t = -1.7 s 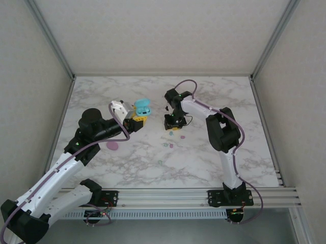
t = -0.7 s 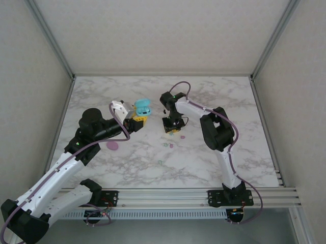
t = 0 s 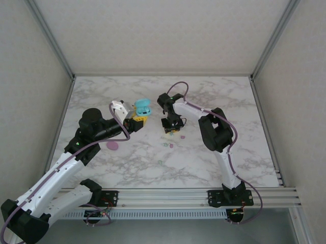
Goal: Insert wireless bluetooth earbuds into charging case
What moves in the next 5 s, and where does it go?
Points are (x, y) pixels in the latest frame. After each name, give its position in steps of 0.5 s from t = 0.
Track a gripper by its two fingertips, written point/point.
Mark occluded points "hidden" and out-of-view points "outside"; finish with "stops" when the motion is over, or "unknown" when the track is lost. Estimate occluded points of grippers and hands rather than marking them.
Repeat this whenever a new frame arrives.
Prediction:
robot's right gripper: (168, 132)/(172, 131) (168, 132)/(172, 131) (168, 133)/(173, 131) (169, 132)/(173, 131) (169, 133)/(172, 132) (168, 132)/(171, 131) (169, 110)/(172, 110) (166, 131)/(168, 130) (168, 134)/(170, 133) stops

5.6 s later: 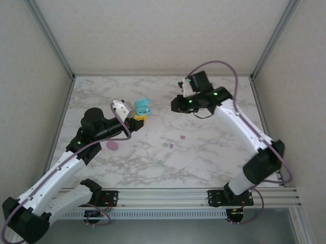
blue charging case: (143, 107) (150, 105) (151, 106) (151, 106) (151, 105) (151, 105) (151, 105) (151, 105) (153, 107) (154, 109) (155, 108)
robot's left gripper: (142, 110)/(146, 116) (150, 109)/(153, 115) (151, 110)/(155, 115) (151, 108)/(155, 114) (151, 108)/(155, 114) (152, 108)/(155, 114) (152, 108)/(155, 114) (151, 108)/(155, 114) (153, 112)/(156, 118) (153, 111)/(157, 117) (154, 109)/(157, 115)
robot's right gripper: (171, 108)/(173, 108) (156, 102)/(157, 102) (148, 104)/(150, 104) (147, 102)/(149, 103) (145, 104)/(147, 104) (146, 104)/(149, 104) (147, 102)/(151, 102) (147, 100)/(152, 100) (161, 88)/(168, 88) (151, 98)/(159, 99) (155, 104)/(161, 107)

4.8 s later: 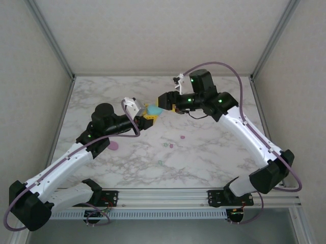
blue charging case: (155, 110) (154, 107) (154, 106) (156, 107) (159, 109) (164, 112) (168, 116) (170, 116) (172, 117) stops
robot's left gripper: (154, 110)/(157, 116) (154, 107)/(157, 113) (155, 105)/(158, 111) (154, 105)/(159, 113) (153, 104)/(160, 115) (134, 100)/(147, 111) (127, 101)/(143, 112) (125, 103)/(143, 113) (118, 109)/(134, 113) (99, 137)/(114, 132) (102, 144)/(114, 137)
robot's right gripper: (155, 104)/(163, 106) (153, 104)/(156, 108) (153, 103)/(154, 106) (155, 104)/(156, 106) (162, 101)/(163, 104) (169, 109)/(171, 112) (167, 112)/(170, 114) (170, 114)/(175, 117) (177, 112)/(185, 114) (169, 110)/(178, 111) (164, 118)/(174, 118)

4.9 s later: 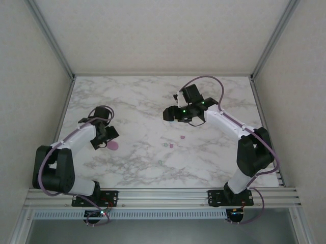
pink charging case: (113, 145) (113, 145) (113, 145) (120, 146) (131, 144) (139, 143) (139, 143) (139, 143) (142, 140) (156, 126) (162, 121)
robot's left gripper: (101, 144)/(114, 138) (104, 146)/(114, 137) (109, 148)/(116, 141) (116, 148)/(121, 142) (133, 145)/(138, 141) (127, 143)/(138, 132) (89, 137)/(103, 122) (81, 136)/(97, 124) (94, 124)/(113, 120) (129, 114)/(138, 128) (151, 117)/(154, 133)
robot's right gripper: (164, 117)/(174, 117) (165, 119)/(175, 120) (166, 121)/(177, 121) (168, 125)/(178, 125) (166, 136)/(175, 134) (152, 146)/(159, 138) (138, 149)/(143, 139) (136, 147)/(139, 140) (140, 145)/(143, 139) (162, 125)/(162, 118) (161, 126)/(161, 119)

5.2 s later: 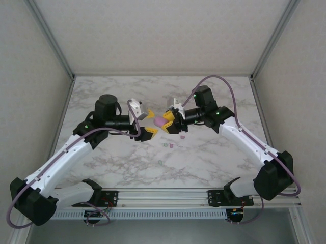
robot's left gripper: (154, 116)/(157, 132) (159, 117)/(160, 130) (159, 118)/(160, 128) (159, 121)/(160, 127) (159, 120)/(160, 126) (159, 120)/(160, 126) (159, 120)/(160, 126) (159, 119)/(160, 126) (158, 119)/(160, 132) (159, 119)/(161, 130) (160, 118)/(161, 127)

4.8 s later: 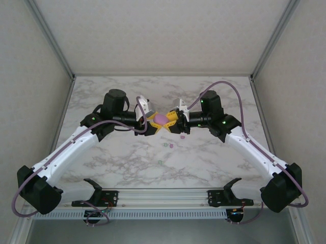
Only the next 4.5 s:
pink charging case: (161, 119) (161, 119) (161, 118) (161, 116) (160, 115) (158, 113) (154, 108) (150, 106) (147, 105) (147, 105)
robot's left gripper: (160, 118)/(161, 128) (160, 119)/(161, 127) (160, 119)/(161, 126) (159, 116)/(160, 123) (158, 115)/(160, 122) (157, 115)/(159, 122) (153, 111)/(157, 117) (148, 109)/(152, 115) stops
robot's right gripper: (164, 125)/(164, 119) (164, 125)/(164, 119) (164, 126)/(166, 116) (165, 123)/(168, 112) (164, 118)/(169, 108) (164, 109)/(170, 100) (174, 103)/(181, 98) (185, 124)/(191, 125) (175, 134)/(182, 134) (177, 132)/(183, 132)

